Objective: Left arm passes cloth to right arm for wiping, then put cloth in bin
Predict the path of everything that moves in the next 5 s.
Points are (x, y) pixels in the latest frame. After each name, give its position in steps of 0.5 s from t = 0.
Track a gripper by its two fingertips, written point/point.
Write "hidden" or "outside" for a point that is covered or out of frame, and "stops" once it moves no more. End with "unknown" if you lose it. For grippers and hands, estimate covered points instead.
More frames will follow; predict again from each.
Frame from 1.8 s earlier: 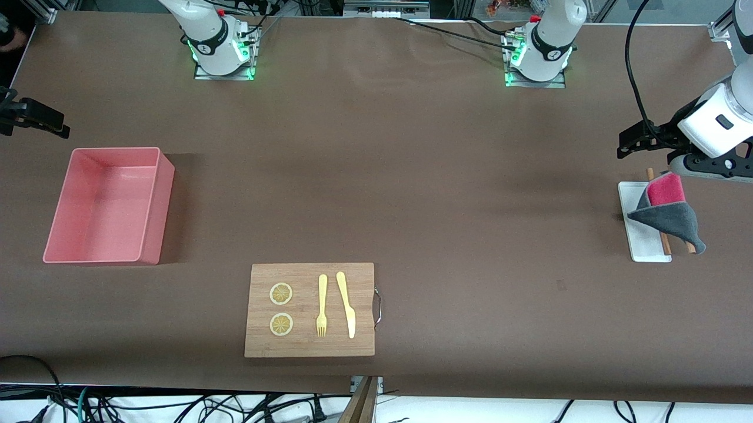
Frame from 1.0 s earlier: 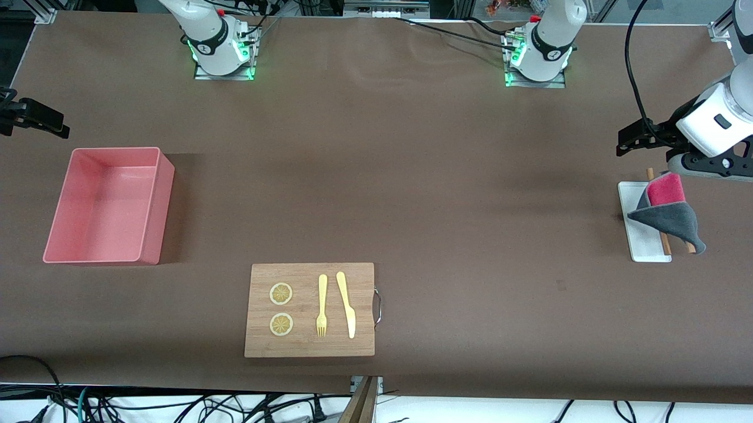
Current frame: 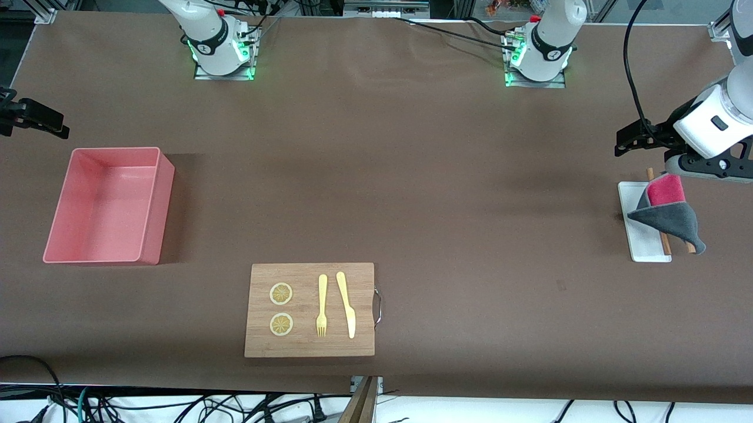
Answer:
robot's left gripper: (617, 151)/(663, 157) (617, 150)/(663, 155) (652, 156)/(698, 157) (714, 169)/outside (716, 190)/(745, 193) (703, 204)/(720, 207) (700, 210)/(711, 212) (697, 212)/(704, 213) (689, 210)/(694, 211) stops
robot's right gripper: (12, 131)/(65, 134) (12, 131)/(65, 134) (12, 131)/(64, 134) (11, 131)/(64, 134) (11, 131)/(64, 134) (11, 131)/(64, 134) (11, 131)/(64, 134) (10, 131)/(63, 134) (12, 132)/(64, 136) (20, 137)/(71, 140) (30, 143)/(79, 145)

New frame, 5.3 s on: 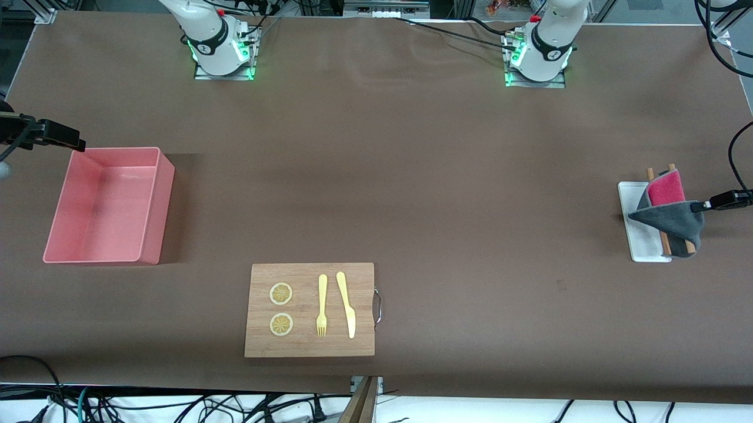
grey and pink cloth: (669, 211) (686, 201) (661, 198) (519, 184) (469, 203) (419, 222) (409, 239) (401, 257) (395, 267) (394, 264) (392, 271)
robot's left gripper: (694, 208)/(695, 208) (728, 194)/(728, 194) (678, 170)/(679, 170) (544, 148)/(545, 148) (467, 168)/(468, 168) (426, 195)/(426, 194) (395, 234)/(395, 233) (397, 246)/(397, 245) stops
robot's right gripper: (34, 145)/(82, 147) (42, 150)/(88, 152) (48, 153)/(94, 155) (111, 172)/(151, 180) (173, 191)/(208, 205) (231, 208)/(262, 226) (276, 214)/(301, 236) (311, 212)/(330, 239) (341, 215)/(353, 245) (358, 219)/(365, 251) (364, 223)/(367, 257)

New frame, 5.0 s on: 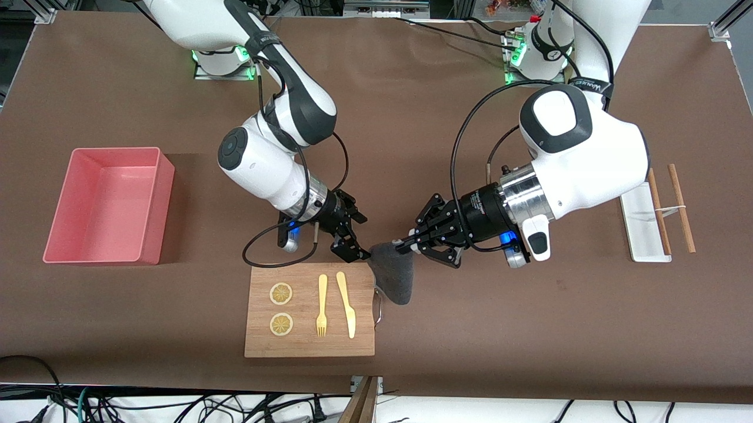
grey and pink cloth: (392, 271) (382, 258) (378, 253) (379, 252) (377, 253) (375, 246) (368, 224) (353, 199) (322, 199) (282, 202) (244, 206)
robot's left gripper: (396, 248)/(396, 247) (362, 228)/(362, 227) (363, 230)/(363, 228) (364, 231)/(364, 230) (367, 236)/(367, 230) (373, 251)/(372, 215) (379, 256)/(378, 213) (399, 254)/(401, 212) (407, 215)/(433, 190) (457, 171)/(498, 157) (496, 163)/(540, 150)
robot's right gripper: (364, 224)/(367, 257) (373, 227)/(373, 261) (378, 238)/(378, 252) (377, 246)/(377, 247) (376, 246)/(376, 247) (375, 244)/(375, 244) (371, 209)/(371, 209) (341, 180)/(342, 181) (308, 184)/(308, 185) (257, 196)/(257, 196) (211, 203)/(212, 203)

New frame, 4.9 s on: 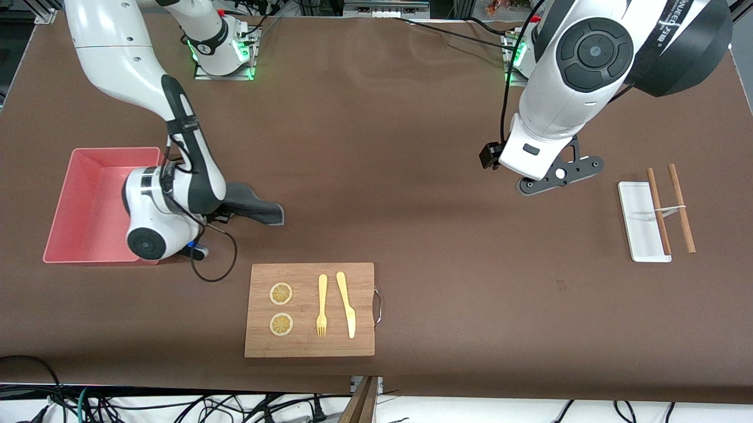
grey and pink cloth: (247, 204) (220, 218) (242, 222) (265, 218) (300, 212) (340, 215) (332, 213) (292, 211) (249, 214) (209, 220) (125, 201)
robot's left gripper: (494, 163)/(538, 149) (517, 164)/(566, 165) (565, 171)/(615, 181) (588, 175)/(638, 189) (656, 166)/(709, 176) (669, 165)/(721, 177) (667, 164)/(719, 176) (652, 160)/(703, 171) (639, 150)/(691, 162) (636, 148)/(687, 159) (634, 148)/(685, 159)
robot's right gripper: (215, 202)/(216, 202) (182, 210)/(183, 211) (217, 211)/(218, 211) (256, 216)/(256, 216) (293, 213)/(294, 213) (333, 209)/(333, 210) (320, 203)/(320, 203) (268, 212)/(268, 213) (223, 218)/(223, 218) (189, 208)/(190, 209) (94, 192)/(95, 192)

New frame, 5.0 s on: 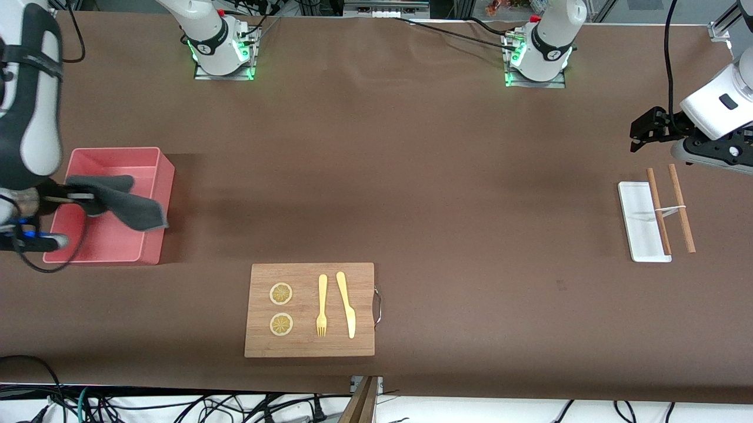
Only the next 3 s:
grey and pink cloth: (121, 200) (85, 182) (111, 189) (121, 197) stops
robot's right gripper: (90, 190)/(91, 190) (52, 170)/(53, 170) (83, 182)/(84, 182) (101, 197)/(105, 197) (58, 189)/(89, 188) (30, 157)/(75, 151) outside/(52, 133)

